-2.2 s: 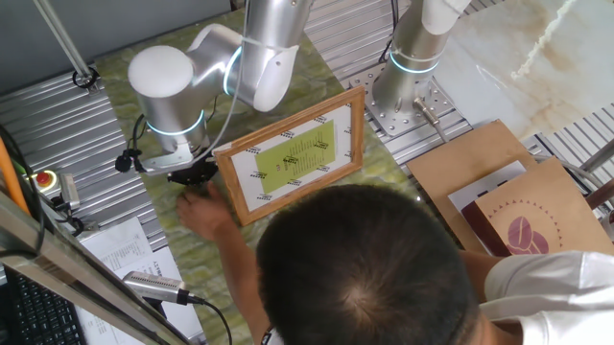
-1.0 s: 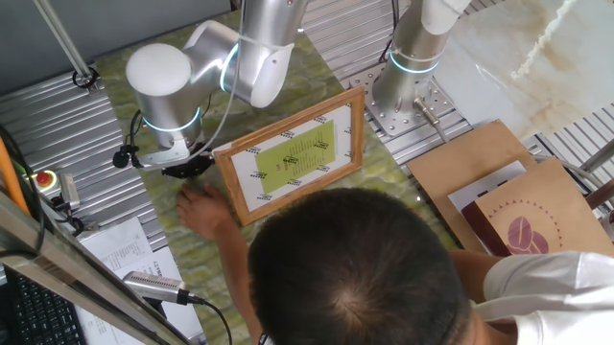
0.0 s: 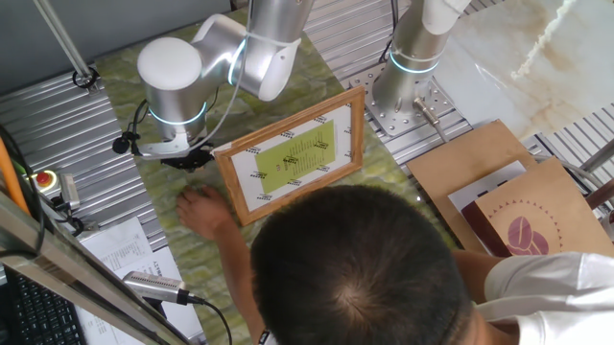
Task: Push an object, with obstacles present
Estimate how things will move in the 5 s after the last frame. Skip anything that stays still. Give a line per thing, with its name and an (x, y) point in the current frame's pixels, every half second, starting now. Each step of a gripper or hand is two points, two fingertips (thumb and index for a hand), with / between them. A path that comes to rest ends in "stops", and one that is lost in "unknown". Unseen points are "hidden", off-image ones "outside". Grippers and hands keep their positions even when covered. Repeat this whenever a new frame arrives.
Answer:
hand on the left: (203, 187)/(184, 188) (203, 187)/(184, 188) (203, 187)/(184, 188) (204, 187)/(188, 183) (211, 185)/(193, 177) (215, 184)/(195, 174) (210, 186)/(188, 179) (205, 189)/(181, 185) (205, 189)/(188, 184) stops
gripper: (191, 171)/(191, 171) (190, 171)/(190, 171) (189, 172)/(189, 172) (189, 172)/(189, 172) (190, 172)/(190, 172) (183, 174)/(183, 174) (179, 173)/(179, 173) (179, 169)/(179, 169) (178, 164)/(178, 164) (178, 159)/(178, 159) (177, 155)/(177, 155)

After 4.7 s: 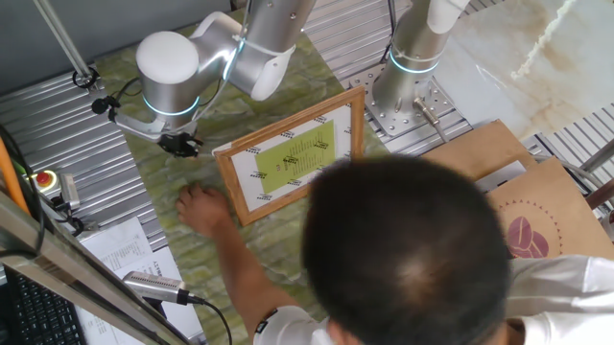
hand on the left: (206, 189)/(192, 185) (206, 189)/(193, 185) (206, 189)/(193, 184) (206, 189)/(194, 184) (206, 189)/(193, 185) (206, 187)/(192, 182) (202, 179)/(185, 170) (199, 162)/(185, 151) (200, 162)/(185, 151) (244, 233)/(219, 234) (252, 246)/(227, 248)
gripper: (177, 157)/(177, 157) (177, 152)/(177, 152) (177, 148)/(177, 148) (177, 145)/(177, 145) (178, 144)/(178, 144) (178, 143)/(178, 143) (181, 139)/(181, 139) (181, 138)/(181, 138) stops

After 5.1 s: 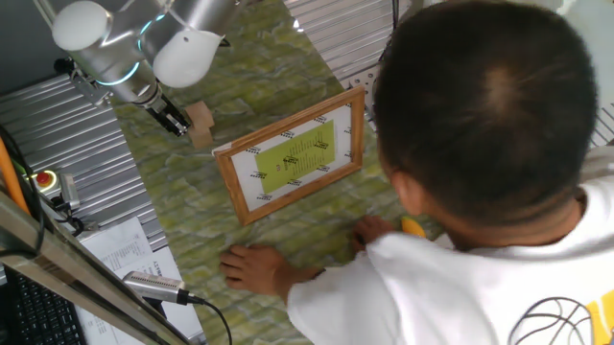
wooden block: (200, 125) (201, 124) (202, 124) (204, 124) (208, 124) (212, 124) (216, 123) stops
hand on the right: (354, 241)/(356, 225) (304, 201)/(299, 183) (255, 161)/(241, 140) (216, 129)/(197, 107) (221, 128)/(201, 107) (226, 128)/(206, 108) (230, 127)/(209, 107) (232, 127)/(211, 105) (235, 127)/(212, 103) outside outside
gripper: (184, 135)/(184, 135) (184, 134)/(184, 134) (186, 133)/(186, 133) (191, 135)/(191, 135) (195, 137)/(195, 137) (199, 136)/(199, 136) (204, 134)/(204, 134) (208, 131)/(208, 131) (204, 133)/(204, 133) (191, 136)/(191, 136) (194, 128)/(194, 128)

